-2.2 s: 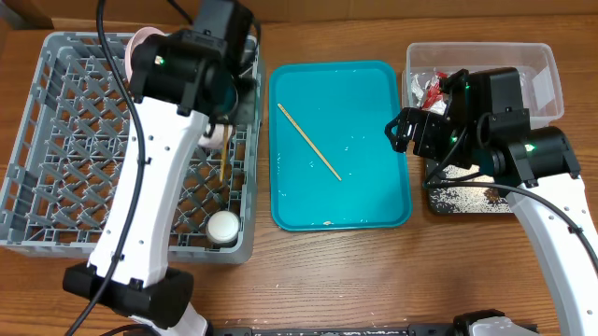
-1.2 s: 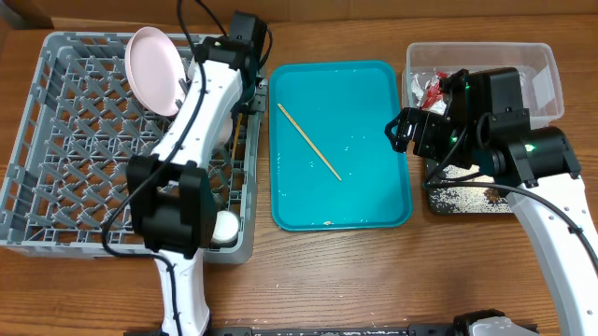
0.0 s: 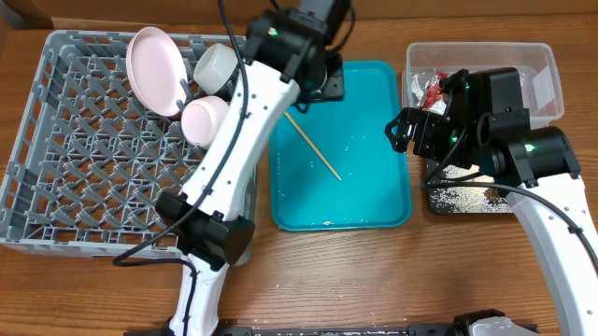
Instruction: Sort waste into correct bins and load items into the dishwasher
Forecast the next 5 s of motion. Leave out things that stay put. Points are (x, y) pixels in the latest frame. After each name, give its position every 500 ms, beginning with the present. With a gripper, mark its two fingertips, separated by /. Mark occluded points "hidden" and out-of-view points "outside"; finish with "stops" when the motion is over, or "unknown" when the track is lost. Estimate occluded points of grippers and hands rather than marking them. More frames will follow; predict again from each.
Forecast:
wooden chopstick: (309, 142) (309, 142) (309, 142) (309, 142) (309, 142) (311, 141) (312, 142) (314, 137) (305, 122) (256, 120) (220, 120)
robot's left gripper: (305, 94)/(333, 89) (306, 126)/(327, 114) (310, 142)/(325, 133) (308, 146)/(322, 137) (306, 148)/(320, 138) (306, 150)/(319, 141) (317, 145)/(317, 144) (318, 143)/(318, 143) (305, 122)/(306, 122) (254, 118)/(254, 118) (212, 117)/(213, 117)

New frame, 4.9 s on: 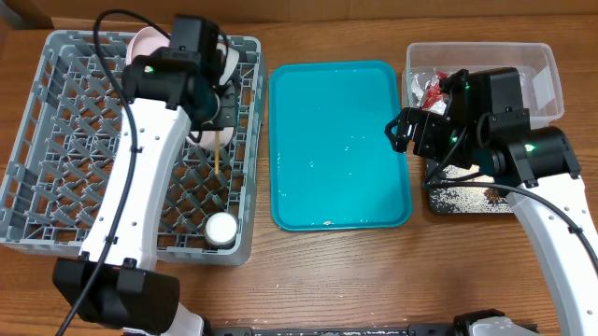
wooden chopstick: (218, 120) (230, 120) (242, 119) stops
robot's left gripper: (217, 118)/(217, 118) (221, 113)/(221, 113) (238, 123)/(247, 123) (236, 120)/(255, 119) (211, 102)/(242, 101) (193, 117)/(248, 114) stops
robot's right gripper: (388, 131)/(431, 141) (388, 131)/(431, 141) (388, 131)/(431, 141) (388, 131)/(431, 141) (388, 131)/(431, 141) (388, 131)/(431, 141) (388, 131)/(431, 141) (396, 137)/(441, 146) (445, 109)/(503, 103) (447, 171)/(501, 165) (436, 189)/(486, 181)

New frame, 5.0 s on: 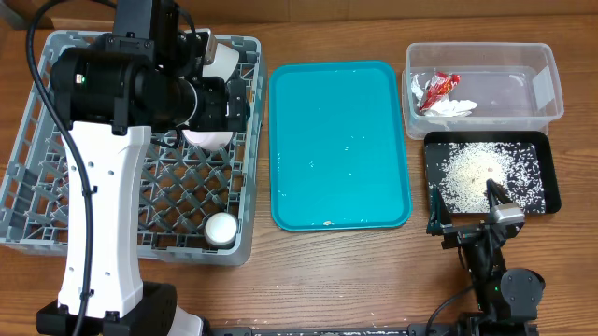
robot's left gripper: (194, 115)/(249, 112) (194, 115)/(249, 112) (194, 115)/(249, 112) (187, 92)/(244, 90) (141, 82)/(206, 83) (148, 170)/(205, 170) (158, 190)/(212, 190) (166, 197)/(217, 196) stops

